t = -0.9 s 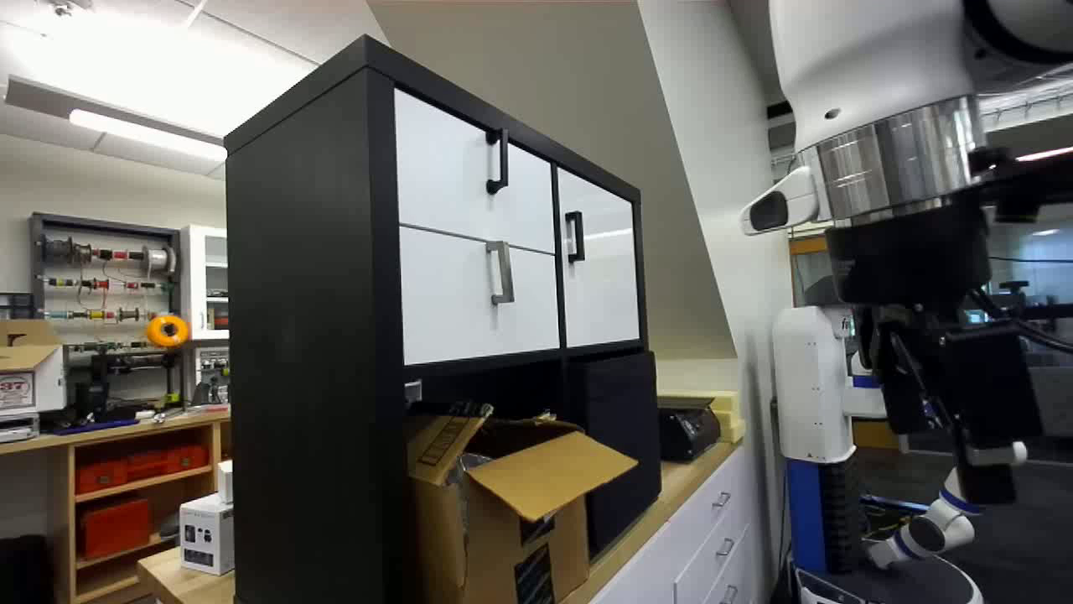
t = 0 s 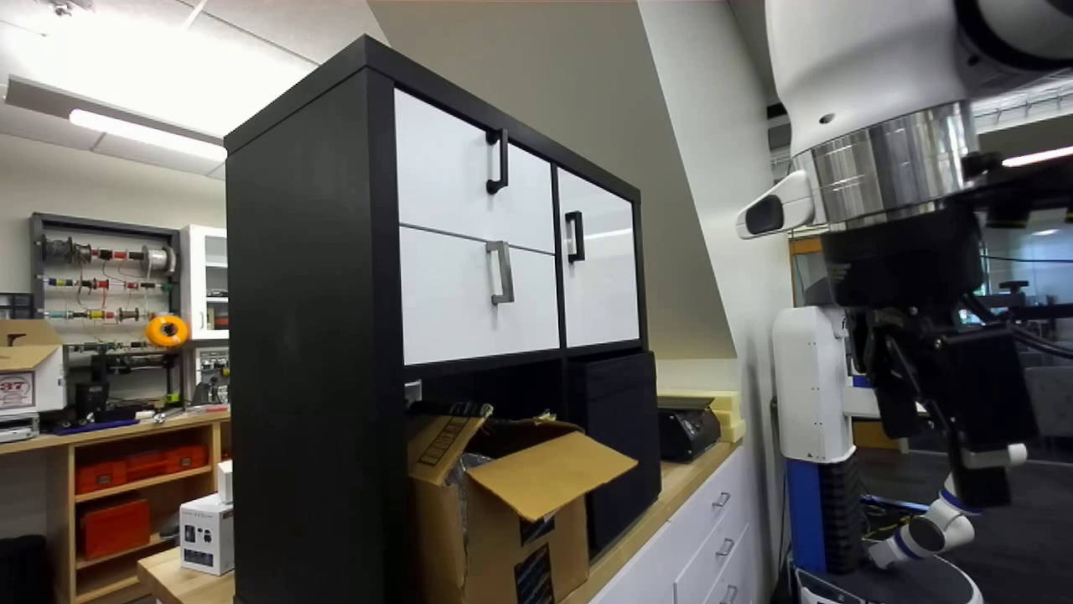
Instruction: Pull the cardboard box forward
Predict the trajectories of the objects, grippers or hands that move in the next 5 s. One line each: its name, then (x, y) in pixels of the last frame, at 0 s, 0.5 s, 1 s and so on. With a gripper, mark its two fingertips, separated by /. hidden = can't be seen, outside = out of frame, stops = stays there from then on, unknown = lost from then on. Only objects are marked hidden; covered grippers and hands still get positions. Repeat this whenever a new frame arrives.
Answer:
gripper: (902, 437)/(977, 499) (833, 459)/(898, 523) (736, 456)/(775, 515) (656, 426)/(679, 473) (631, 421)/(648, 466) (632, 423)/(649, 468) (609, 413)/(620, 460) (566, 410)/(570, 456) (541, 420)/(542, 465) (522, 424)/(522, 470) (510, 444)/(511, 491)

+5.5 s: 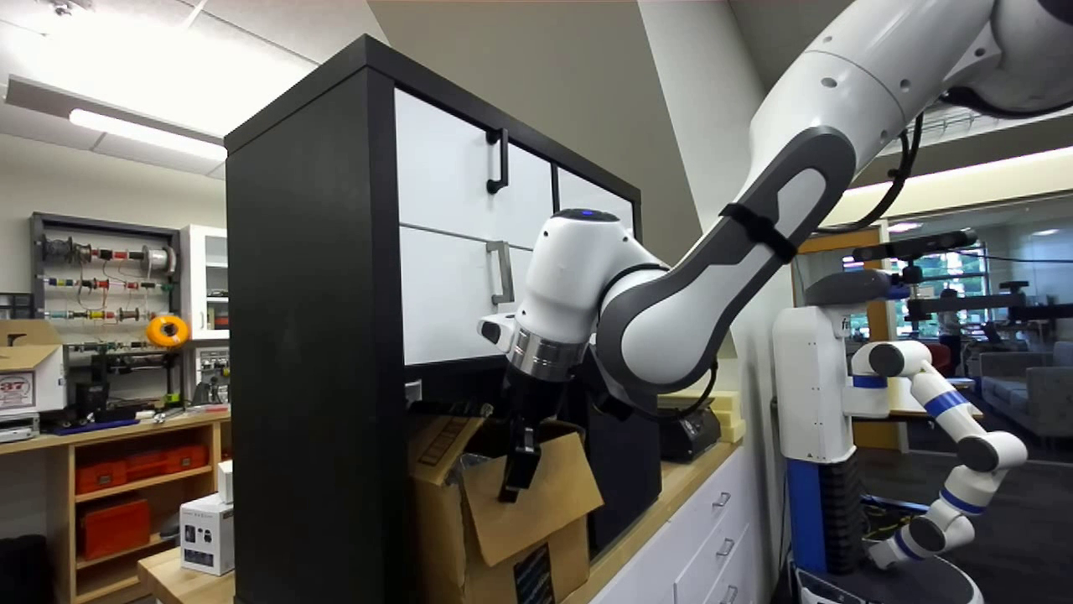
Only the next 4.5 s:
open cardboard box: (503, 510) (501, 510) (500, 510) (500, 510) (510, 512) (520, 514) (528, 515) stops
gripper: (505, 462)/(506, 499) (502, 475)/(502, 495) (499, 478)/(500, 494) (508, 477)/(510, 493) (515, 480)/(518, 498) (538, 485)/(544, 503) (566, 451)/(574, 469) (588, 426)/(601, 452) (598, 407)/(624, 454) (625, 407)/(649, 451)

